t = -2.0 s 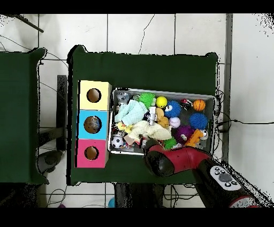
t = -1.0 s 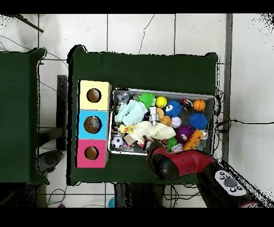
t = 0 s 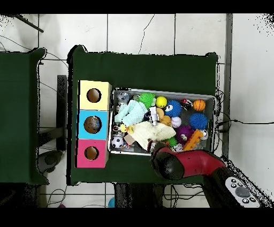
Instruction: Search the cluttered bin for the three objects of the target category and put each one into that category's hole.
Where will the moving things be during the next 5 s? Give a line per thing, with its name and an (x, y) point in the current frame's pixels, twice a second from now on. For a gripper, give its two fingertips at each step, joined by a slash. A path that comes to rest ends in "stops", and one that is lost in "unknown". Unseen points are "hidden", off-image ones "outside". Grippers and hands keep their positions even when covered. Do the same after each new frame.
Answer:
gripper: (152, 140)/(159, 142) (147, 136)/(155, 138) (135, 131)/(143, 133) (124, 127)/(132, 129) (119, 118)/(127, 119) (119, 108)/(127, 110) (111, 99)/(119, 101) (113, 90)/(121, 92) (115, 82)/(123, 84) (119, 82)/(127, 85) (122, 78)/(130, 82)

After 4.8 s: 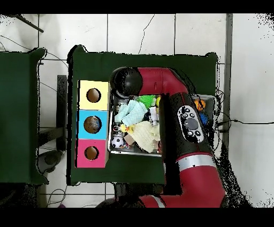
gripper: (121, 79)/(130, 82) (122, 78)/(130, 81) (121, 81)/(129, 84) (123, 85)/(131, 87) (127, 83)/(136, 86) (127, 87)/(135, 89) (125, 96)/(133, 98) (122, 105)/(130, 108) (121, 106)/(129, 108) (121, 100)/(129, 103) (121, 92)/(128, 95)

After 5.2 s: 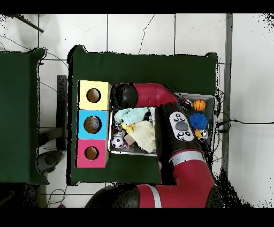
gripper: (119, 88)/(127, 91) (117, 85)/(125, 88) (117, 86)/(125, 89) (122, 91)/(130, 94) (123, 93)/(131, 96) (120, 95)/(127, 97) (121, 95)/(128, 98) (121, 95)/(128, 98) (125, 94)/(125, 94) stops

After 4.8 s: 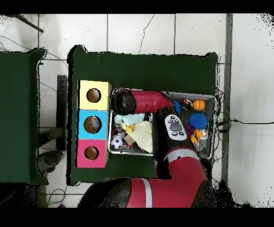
gripper: (125, 94)/(125, 94) (125, 93)/(125, 93) (121, 90)/(128, 93) (121, 90)/(129, 93) (121, 92)/(128, 95) (119, 97)/(127, 100) (119, 100)/(126, 102) (119, 98)/(127, 100) stops

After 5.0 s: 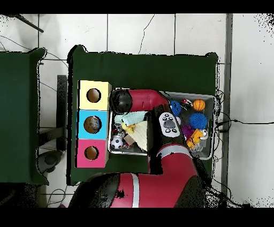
gripper: (120, 97)/(127, 99) (120, 97)/(128, 99) (124, 97)/(128, 98) (125, 97)/(128, 98) (124, 97)/(127, 98) (124, 97)/(127, 98) (124, 97)/(126, 98) (124, 96)/(126, 97) (124, 95)/(124, 95) (123, 96)/(123, 96) (120, 94)/(128, 97)

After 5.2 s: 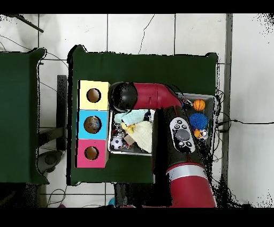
gripper: (121, 94)/(129, 97) (121, 96)/(129, 99) (120, 100)/(127, 103) (117, 100)/(125, 103) (118, 94)/(126, 97) (120, 93)/(127, 96) (121, 95)/(128, 98) (122, 95)/(127, 98) (126, 97)/(126, 97) (125, 95)/(125, 95) (118, 87)/(126, 90)

